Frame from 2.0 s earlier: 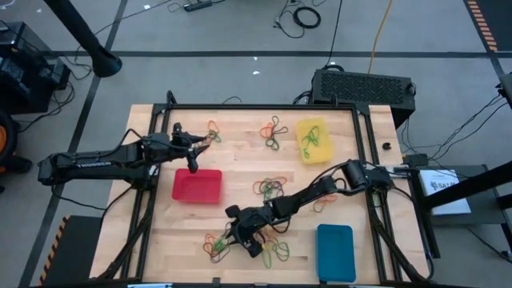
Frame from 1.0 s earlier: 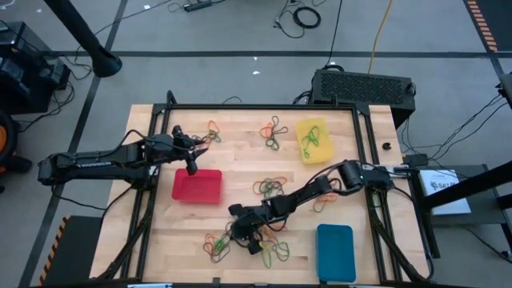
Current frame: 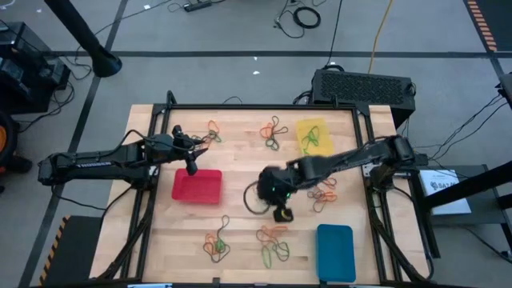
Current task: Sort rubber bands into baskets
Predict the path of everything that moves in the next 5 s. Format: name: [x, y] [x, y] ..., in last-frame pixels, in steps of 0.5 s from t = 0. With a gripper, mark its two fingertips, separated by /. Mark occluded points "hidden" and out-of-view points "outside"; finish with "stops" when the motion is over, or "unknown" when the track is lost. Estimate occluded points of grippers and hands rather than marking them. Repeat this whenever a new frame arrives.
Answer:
robot's right gripper: [266, 203]/[266, 203] [304, 153]/[304, 153] [319, 139]/[319, 138] [312, 133]/[315, 129] [290, 131]/[290, 130] [293, 130]/[293, 130] [295, 128]/[295, 128] [288, 128]/[288, 128] [265, 163]/[265, 163] [264, 199]/[264, 199] [267, 202]/[267, 202]

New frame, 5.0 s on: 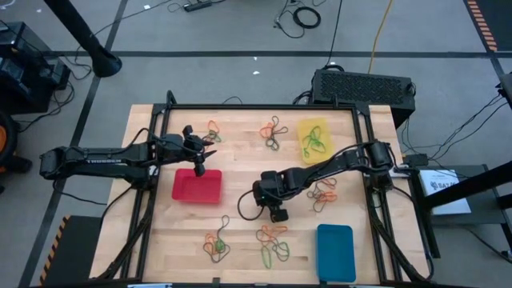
green rubber band: hidden hidden hidden hidden hidden [279, 185] [279, 173] [288, 151] [291, 140] [297, 137] hidden
robot's left gripper: [214, 143]/[217, 151] [214, 143]/[217, 151] [214, 143]/[217, 151] [214, 143]/[216, 151] [214, 144]/[216, 151] [214, 144]/[216, 151] [213, 145]/[215, 152] [211, 148]/[213, 155] [211, 142]/[214, 149] [213, 136]/[216, 144] [203, 108]/[208, 115]
robot's right gripper: [267, 202]/[267, 202] [267, 200]/[267, 198] [271, 200]/[270, 195] [271, 191]/[271, 191] [286, 180]/[286, 180] [294, 180]/[294, 180] [297, 152]/[297, 152] [320, 140]/[320, 140] [317, 134]/[317, 131] [325, 136]/[326, 133] [313, 129]/[314, 128]

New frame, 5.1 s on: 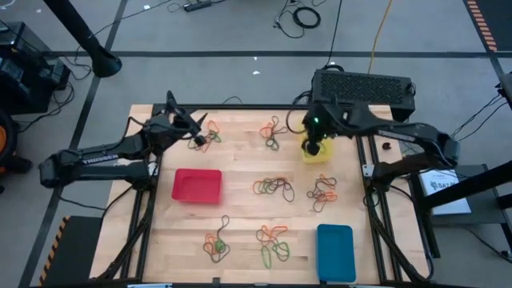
robot's left gripper: [202, 106]/[208, 113] [211, 118]/[215, 125] [210, 117]/[214, 124] [210, 119]/[214, 126] [211, 120]/[215, 127] [211, 120]/[215, 127] [212, 119]/[215, 127] [212, 121]/[215, 128] [208, 127]/[211, 134] [198, 123]/[202, 130] [199, 126]/[203, 132]
robot's right gripper: [306, 133]/[307, 131] [273, 164]/[273, 162] [259, 198]/[258, 196] [269, 233]/[268, 231] [278, 241]/[278, 238] [284, 246]/[282, 238] [282, 248]/[281, 242] [271, 242]/[271, 241] [288, 186]/[288, 186] [303, 133]/[303, 133] [312, 128]/[312, 127]

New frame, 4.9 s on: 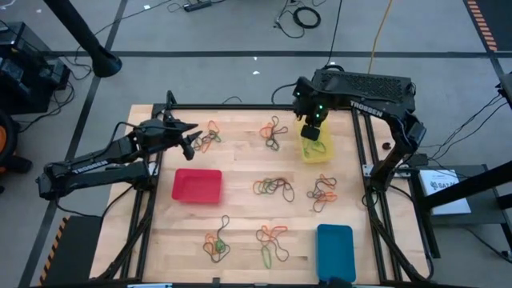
robot's right gripper: [310, 125]/[310, 125] [318, 133]/[319, 131] [302, 121]/[304, 118] [273, 135]/[275, 132] [275, 144]/[277, 141] [276, 144]/[278, 142] [277, 140]/[277, 140] [281, 133]/[281, 133] [278, 136]/[278, 136] [276, 144]/[277, 140] [281, 146]/[283, 139]

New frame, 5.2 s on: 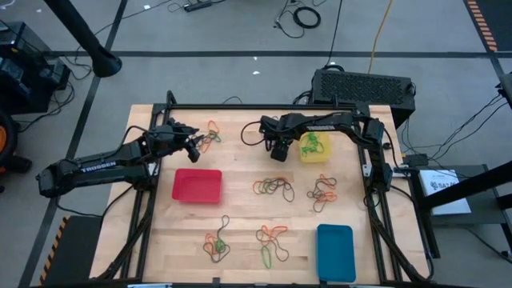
robot's right gripper: [281, 145]/[284, 139] [278, 147]/[281, 142] [282, 144]/[284, 139] [280, 149]/[283, 144] [281, 147]/[281, 147] [282, 131]/[282, 131] [296, 126]/[296, 126] [312, 132]/[313, 132] [312, 138]/[315, 134] [273, 162]/[274, 157] [262, 180]/[262, 175]

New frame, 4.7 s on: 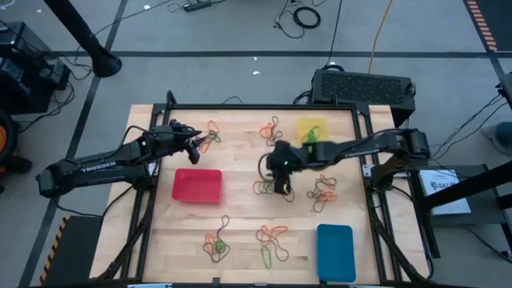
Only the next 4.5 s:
green rubber band: [265, 186] [265, 186] [265, 186] [265, 186] [265, 186] [265, 186] [265, 184] hidden hidden [312, 146]
robot's right gripper: [267, 175]/[267, 169] [263, 179]/[263, 175] [266, 179]/[266, 176] [266, 179]/[267, 176] [266, 178]/[267, 174] [267, 178]/[267, 175] [265, 167]/[265, 167] [294, 140]/[294, 140] [317, 130]/[317, 130] [316, 132]/[317, 128]

